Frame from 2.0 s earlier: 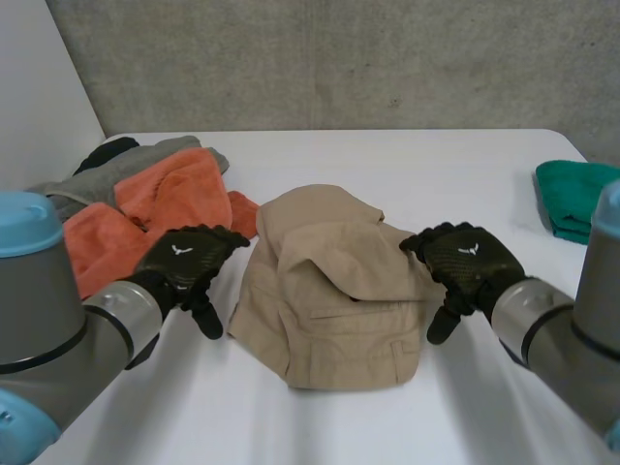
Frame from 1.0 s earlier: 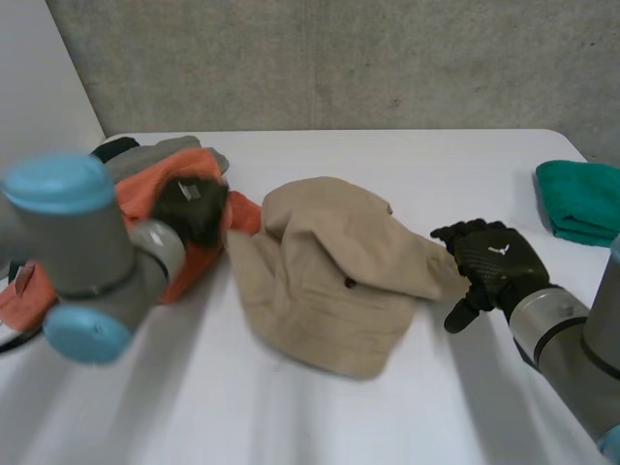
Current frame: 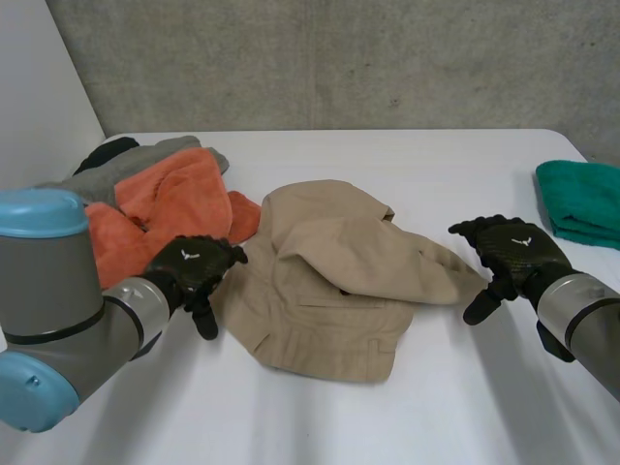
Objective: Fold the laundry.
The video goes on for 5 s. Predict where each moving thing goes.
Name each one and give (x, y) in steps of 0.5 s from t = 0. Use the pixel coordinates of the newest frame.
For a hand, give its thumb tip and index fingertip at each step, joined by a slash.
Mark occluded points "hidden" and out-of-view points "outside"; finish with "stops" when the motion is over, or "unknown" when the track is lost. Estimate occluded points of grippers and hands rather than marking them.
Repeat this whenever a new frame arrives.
khaki shorts: (336, 279) (337, 278) (312, 215) (337, 242) (364, 288) (364, 277) (377, 235) (395, 269) (394, 272) (380, 254) (366, 237)
left black-gloved robot hand: (210, 335)/(245, 261) (219, 308)/(235, 270) (226, 151)/(243, 121) (347, 156)/(390, 67) (294, 208)/(324, 104) (279, 284)/(317, 228) (312, 239)/(329, 196) (259, 272)/(287, 200) (233, 257)/(261, 183) (224, 209)/(245, 153) (216, 162)/(230, 123)
right black-gloved robot hand: (469, 321)/(450, 231) (465, 324)/(447, 235) (479, 307)/(467, 218) (513, 287)/(506, 198) (489, 313)/(469, 228) (474, 324)/(456, 265) (508, 179)/(494, 150) (522, 253)/(491, 185) (523, 256)/(490, 183) (515, 212)/(489, 155) (507, 168)/(489, 127)

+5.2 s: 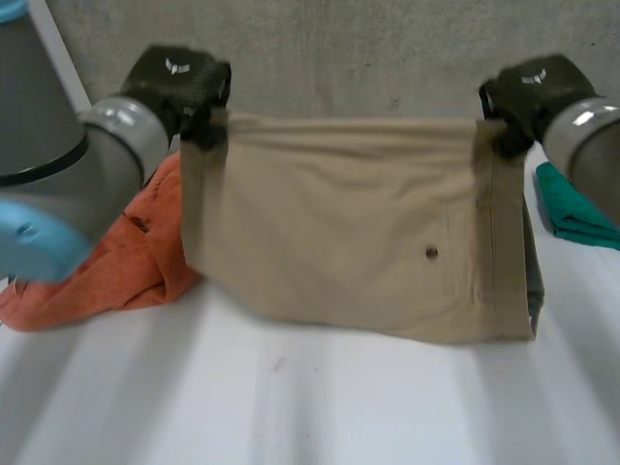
khaki shorts: (360, 230) (369, 105) (353, 219) (356, 242) (349, 242) (346, 241) (374, 202) (378, 143) (355, 187) (349, 264) (365, 316)
left black-gloved robot hand: (212, 142)/(224, 111) outside (235, 287)/(247, 256) (224, 312)/(240, 279) (230, 268)/(240, 241) (231, 282)/(239, 254) (192, 129)/(189, 79) outside outside (232, 357)/(260, 297) (235, 353)/(274, 277)
right black-gloved robot hand: (504, 150)/(488, 116) outside (465, 256)/(445, 209) (472, 317)/(448, 254) (465, 351)/(441, 293) (453, 303)/(437, 281) (547, 120)/(534, 90) (529, 46)/(524, 14) (491, 169)/(480, 143) (491, 307)/(471, 288) (513, 358)/(490, 343)

